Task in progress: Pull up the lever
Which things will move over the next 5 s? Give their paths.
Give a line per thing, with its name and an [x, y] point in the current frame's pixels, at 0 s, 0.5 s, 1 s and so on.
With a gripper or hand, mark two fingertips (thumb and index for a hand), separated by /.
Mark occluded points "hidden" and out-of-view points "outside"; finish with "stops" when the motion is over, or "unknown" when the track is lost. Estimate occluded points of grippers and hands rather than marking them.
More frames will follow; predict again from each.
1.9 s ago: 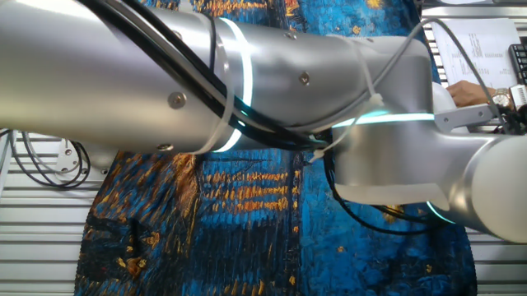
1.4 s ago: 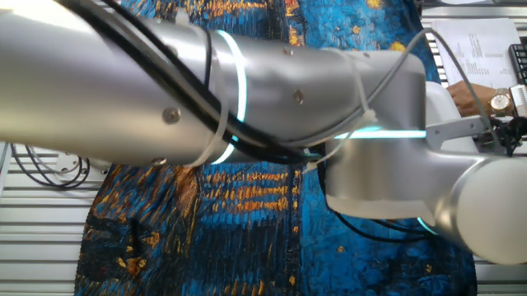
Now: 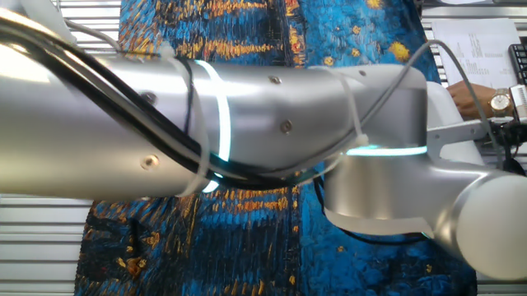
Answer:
gripper: [366, 167]/[375, 165] [368, 158]/[378, 157] [369, 143]/[379, 142] [369, 131]/[379, 130] [371, 115]/[381, 115] [374, 103]/[384, 103] [374, 106]/[384, 106] [369, 133]/[373, 133] [377, 120]/[377, 120] stops

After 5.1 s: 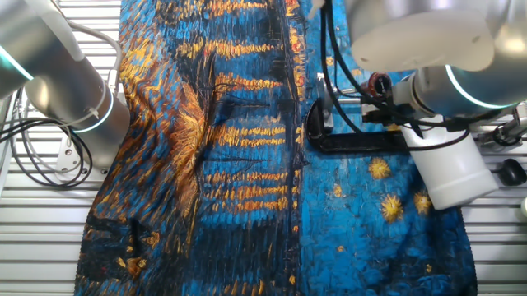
gripper: [377, 117]/[377, 117] [388, 102]/[388, 102] [382, 109]/[382, 109] [385, 105]/[385, 105] [386, 100]/[386, 100] [388, 98]/[392, 98] [377, 109]/[377, 109] [386, 109]/[386, 109] [379, 109]/[379, 109] [378, 107]/[378, 107] [375, 99]/[375, 99]

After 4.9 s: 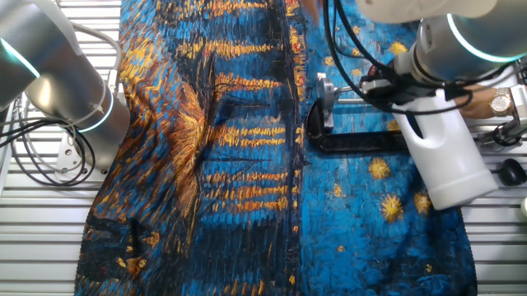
metal lever with red handle: [368, 80] [367, 79] [366, 75] [365, 69] [363, 62] [362, 56] [360, 50] [359, 46] stops
human hand on the left: [324, 8]/[316, 24] [328, 68]/[317, 81] [321, 76]/[317, 83] stops
gripper: [376, 101]/[376, 101] [372, 95]/[372, 95] [376, 87]/[376, 87] [371, 76]/[380, 76] [369, 67]/[379, 67] [368, 60]/[378, 60] [368, 50]/[378, 51] [370, 45]/[376, 46] [373, 46]/[373, 46] stops

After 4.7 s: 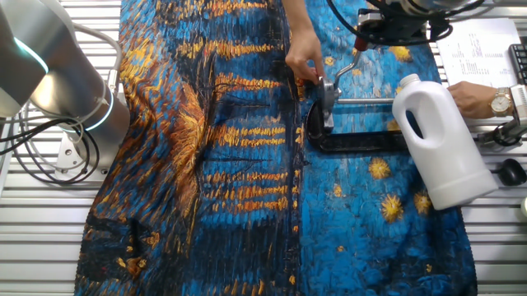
gripper: [372, 46]/[372, 46] [374, 44]/[374, 44] [377, 35]/[377, 35] [377, 35]/[377, 35] [377, 36]/[377, 36] [376, 36]/[376, 36] [377, 36]/[377, 36] [375, 33]/[375, 33] [367, 32]/[367, 32] [363, 29]/[370, 29] [361, 25]/[368, 25]

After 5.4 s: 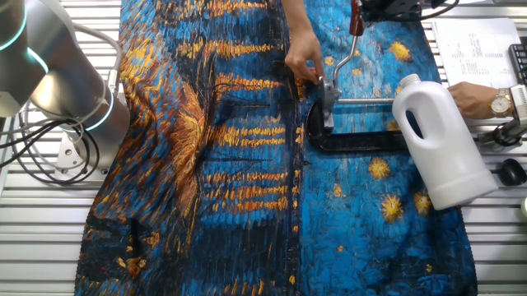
human hand on the right: [446, 106]/[439, 95] [446, 106]/[439, 95] [446, 106]/[439, 95] [446, 106]/[439, 95] [446, 106]/[439, 95] [446, 106]/[439, 95] [446, 106]/[439, 95] [446, 106]/[439, 95] [449, 104]/[441, 94] [453, 101]/[443, 91] [477, 90]/[464, 81]
gripper: [366, 24]/[366, 24] [369, 21]/[369, 21] [370, 20]/[370, 20] [367, 21]/[373, 20] [365, 22]/[373, 21] [363, 17]/[363, 17] [363, 13]/[363, 13] [363, 13]/[363, 13] [361, 20]/[361, 20] [355, 23]/[364, 22] [353, 22]/[362, 23]

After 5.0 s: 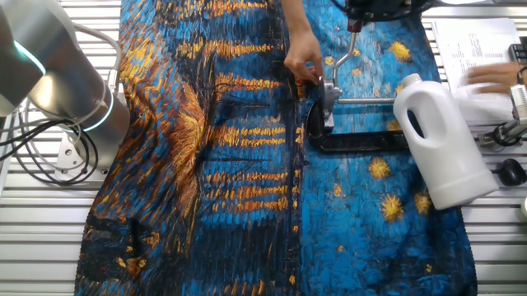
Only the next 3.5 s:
gripper: [353, 22]/[362, 23] [358, 20]/[359, 20] [360, 17]/[360, 17] [361, 21]/[361, 21] [361, 23]/[361, 23] [367, 51]/[367, 51] [373, 72]/[373, 72] [354, 81]/[354, 81]

